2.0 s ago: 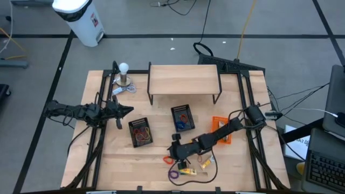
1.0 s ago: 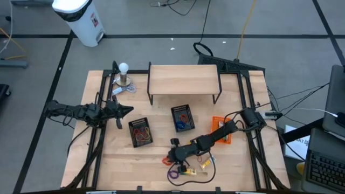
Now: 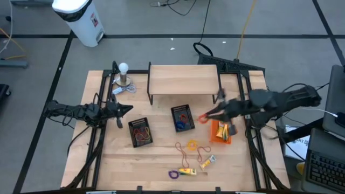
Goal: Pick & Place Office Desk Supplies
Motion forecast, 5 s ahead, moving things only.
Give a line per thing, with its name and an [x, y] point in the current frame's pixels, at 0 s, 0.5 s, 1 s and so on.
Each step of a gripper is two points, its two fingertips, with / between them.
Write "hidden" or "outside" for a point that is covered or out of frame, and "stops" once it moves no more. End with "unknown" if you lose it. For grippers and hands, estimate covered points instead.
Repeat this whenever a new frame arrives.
red coiled hair tie: [203, 119] [218, 113] [221, 114] [218, 112] [211, 108] [203, 103] [185, 113] [183, 120] stops
robot's right gripper: [206, 114]/[206, 114] [223, 111]/[222, 110] [223, 111]/[223, 111] [219, 112]/[219, 112] [221, 104]/[222, 103] [204, 101]/[204, 100] [186, 111]/[186, 111] [183, 119]/[183, 118] [182, 120]/[183, 114] [199, 101]/[199, 98] [225, 99]/[225, 99]

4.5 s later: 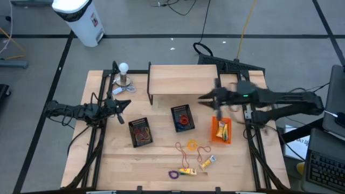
robot's left gripper: [131, 101]/[131, 101] [131, 101]/[131, 101] [131, 101]/[131, 101] [134, 110]/[134, 111] [133, 107]/[133, 107] stops
robot's right gripper: [199, 101]/[199, 98] [225, 99]/[225, 99] [231, 102]/[231, 102] [224, 107]/[224, 107] [218, 113]/[218, 113] [217, 112]/[217, 112] [218, 112]/[218, 112] [214, 115]/[214, 115] [210, 139]/[209, 134] [210, 152]/[207, 143] [212, 166]/[208, 156]

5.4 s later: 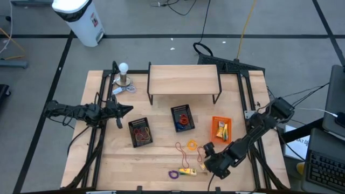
yellow glue tube with white cap: [208, 162] [207, 163] [207, 163] [207, 161] [215, 148] [227, 127] [225, 124] [223, 121] [223, 119] stops
robot's right gripper: [209, 168]/[205, 159] [210, 168]/[206, 161] [208, 167]/[206, 164] [207, 166]/[205, 163] [216, 150]/[214, 146] [229, 130]/[226, 126] [232, 118]/[231, 115] [226, 119]/[225, 116] [220, 121]/[220, 118] stops

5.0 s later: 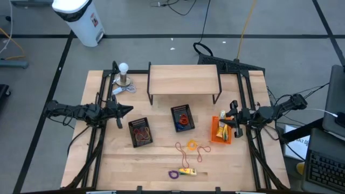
yellow glue tube with white cap: [222, 118] [221, 121] [220, 123] hidden hidden hidden hidden [220, 131] stops
robot's right gripper: [220, 119]/[220, 116] [219, 121]/[219, 118] [218, 127]/[219, 124] [220, 131]/[222, 129] [220, 133]/[221, 131] [218, 136]/[223, 130] [216, 125]/[217, 118] [217, 116]/[217, 115] [223, 112]/[223, 112] [220, 118]/[220, 118] [220, 120]/[220, 120]

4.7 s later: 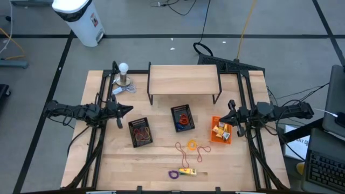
long red rubber band: [182, 155] [182, 155] [182, 155] [182, 155] [182, 155] [182, 155] [182, 154] [177, 147] [164, 135] [147, 123] [139, 118]
robot's left gripper: [133, 107]/[133, 108] [132, 103]/[132, 103] [151, 113]/[151, 113] [174, 135]/[174, 137] [181, 145]/[178, 152] [181, 147]/[177, 152] [177, 150]/[177, 150] [178, 148]/[178, 148] [164, 132]/[164, 132] [144, 112]/[144, 112] [136, 113]/[136, 113]

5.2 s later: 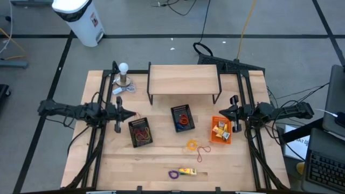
long red rubber band: [138, 118] [139, 120] [139, 120] [138, 123] [137, 126] [136, 129] [138, 131] stops
robot's left gripper: [136, 114]/[136, 114] [137, 116]/[137, 116] [136, 117]/[136, 117] [135, 115]/[135, 115] [131, 112]/[131, 112] [135, 126]/[135, 126] [137, 130]/[137, 130] [138, 130]/[138, 131] [139, 127]/[139, 134] [146, 122]/[144, 131] [128, 105]/[128, 106]

